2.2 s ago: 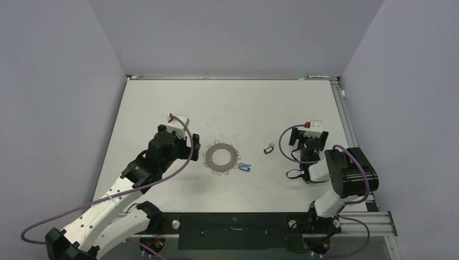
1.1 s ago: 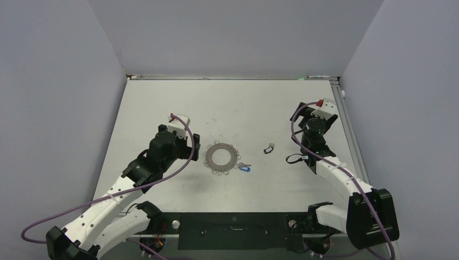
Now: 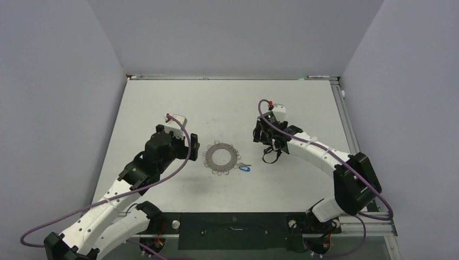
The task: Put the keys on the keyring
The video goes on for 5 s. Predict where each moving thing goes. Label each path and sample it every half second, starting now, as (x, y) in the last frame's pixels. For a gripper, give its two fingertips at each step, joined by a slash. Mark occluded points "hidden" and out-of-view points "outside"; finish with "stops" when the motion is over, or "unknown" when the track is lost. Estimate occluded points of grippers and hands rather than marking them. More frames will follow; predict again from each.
robot's left gripper: (176, 137)/(198, 144) (176, 137)/(198, 143) (175, 136)/(198, 143) (175, 136)/(197, 143) (174, 136)/(196, 142) (172, 136)/(195, 142) (173, 136)/(196, 142) (174, 136)/(197, 143) (192, 140)/(202, 145) stops
robot's right gripper: (258, 137)/(274, 140) (255, 121)/(278, 124) (261, 131)/(283, 130) (266, 144)/(279, 142) (270, 148)/(279, 145) (267, 149)/(276, 147) (268, 149)/(275, 147) (268, 148)/(273, 147) (269, 145)/(274, 144) (272, 143)/(277, 142) (272, 140)/(278, 139)

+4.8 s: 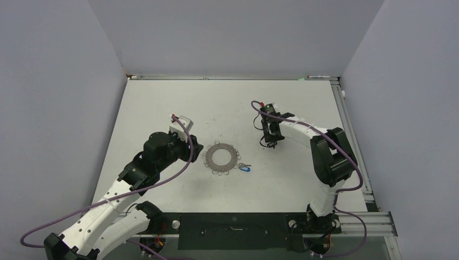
key with black tag: (273, 145) (278, 145) (274, 145) (266, 148) (251, 157) (233, 176) (228, 179) (245, 183) (254, 184) stops
robot's left gripper: (192, 141)/(202, 145) (193, 141)/(202, 145) (193, 141)/(202, 145) (200, 143)/(208, 149) (213, 152)/(218, 160) (223, 168)/(225, 182) (224, 171)/(225, 183) (206, 155)/(221, 171) (199, 158)/(219, 166) (186, 147)/(207, 160) (189, 152)/(208, 165)
robot's right gripper: (271, 141)/(277, 139) (273, 140)/(276, 139) (274, 141)/(276, 141) (259, 142)/(260, 142) (247, 147)/(249, 147) (229, 173)/(229, 172) (224, 176)/(225, 175) (245, 183)/(247, 182) (257, 179)/(265, 179) (239, 173)/(246, 170) (226, 173)/(232, 171)

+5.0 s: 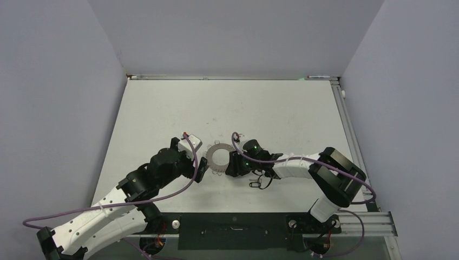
metal disc with keyrings: (222, 157) (219, 157) (219, 158) (221, 159) (224, 162) (229, 183) (224, 192) (221, 191) (222, 195) (220, 194) (217, 198)
robot's left gripper: (189, 152)/(208, 165) (190, 152)/(208, 165) (190, 152)/(208, 165) (194, 153)/(209, 166) (199, 156)/(211, 168) (208, 163)/(215, 176) (213, 171)/(216, 184) (217, 178)/(218, 189) (217, 180)/(218, 189) (217, 182)/(217, 187) (216, 184)/(216, 185)
robot's right gripper: (226, 173)/(231, 171) (224, 172)/(227, 171) (223, 174)/(225, 173) (228, 171)/(230, 170) (231, 167)/(232, 165) (230, 171)/(231, 169) (223, 182)/(224, 180) (224, 184)/(225, 181) (222, 187)/(222, 184) (220, 187)/(220, 184) (218, 188)/(219, 183)

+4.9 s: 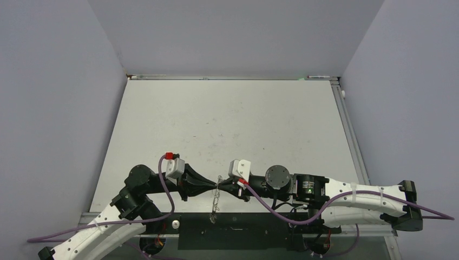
metal disc with keyrings: (217, 198) (217, 199) (230, 199) (236, 200) (236, 200) (236, 200) (236, 200) (236, 200) (235, 198) (234, 197) (225, 195)
robot's left gripper: (216, 184)/(216, 185) (215, 183)/(215, 185) (215, 183)/(216, 184) (205, 158)/(216, 174) (189, 157)/(209, 160) (190, 154)/(211, 162) (190, 159)/(209, 168) stops
robot's right gripper: (218, 188)/(219, 185) (220, 190)/(224, 174) (218, 190)/(220, 176) (226, 172)/(238, 161) (244, 173)/(257, 170) (243, 179)/(252, 178) (229, 188)/(245, 185) (237, 183)/(249, 181) (242, 182)/(248, 181) (245, 181)/(247, 180) (240, 182)/(242, 182)

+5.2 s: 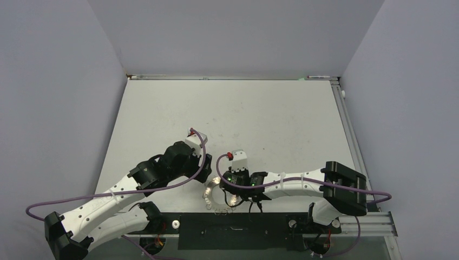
metal disc with keyrings: (222, 195) (220, 195) (220, 195) (220, 195) (220, 195) (220, 195) (222, 198) (225, 201) (227, 204) stops
key with blue tag: hidden hidden hidden (229, 177) (229, 177) (229, 177) (230, 189) (231, 203) (232, 217) (230, 222) (235, 224)
robot's left gripper: (193, 161)/(210, 170) (193, 161)/(210, 171) (193, 161)/(210, 171) (194, 162)/(211, 172) (194, 163)/(211, 172) (195, 163)/(211, 172) (197, 163)/(213, 173) (210, 160)/(218, 180) (216, 182)/(214, 200) (218, 192)/(216, 200) (218, 193)/(216, 199)
robot's right gripper: (234, 181)/(236, 181) (230, 181)/(240, 179) (243, 189)/(251, 185) (241, 186)/(249, 182) (236, 189)/(242, 185) (236, 191)/(239, 188) (236, 192)/(238, 190) (222, 187)/(223, 185) (222, 195)/(222, 193) stops

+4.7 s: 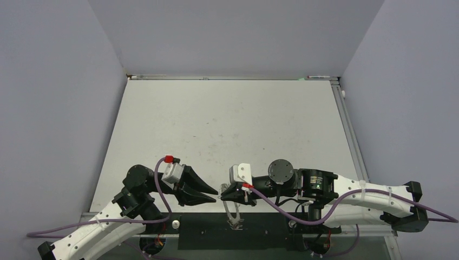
metal disc with keyrings: (231, 205) (229, 205) (218, 202) (210, 188) (209, 185) (210, 185) (210, 185) (211, 184) (212, 187) (214, 184) (216, 183)
key with blue tag: (235, 224) (235, 223) (215, 219) (212, 205) (210, 182) (210, 171) (212, 170) (216, 169) (216, 172) (216, 168) (220, 165)
robot's left gripper: (218, 193)/(216, 199) (218, 192)/(217, 198) (219, 189)/(218, 191) (212, 178)/(212, 180) (212, 178)/(212, 180) (211, 175)/(212, 176) stops
robot's right gripper: (221, 198)/(221, 195) (219, 196)/(219, 193) (217, 194)/(217, 191) (226, 195)/(228, 173) (220, 190)/(223, 173) (234, 171)/(248, 156) (255, 168)/(274, 166) (254, 173)/(267, 170) (255, 177)/(265, 173) (255, 181)/(262, 178) (256, 182)/(262, 180)

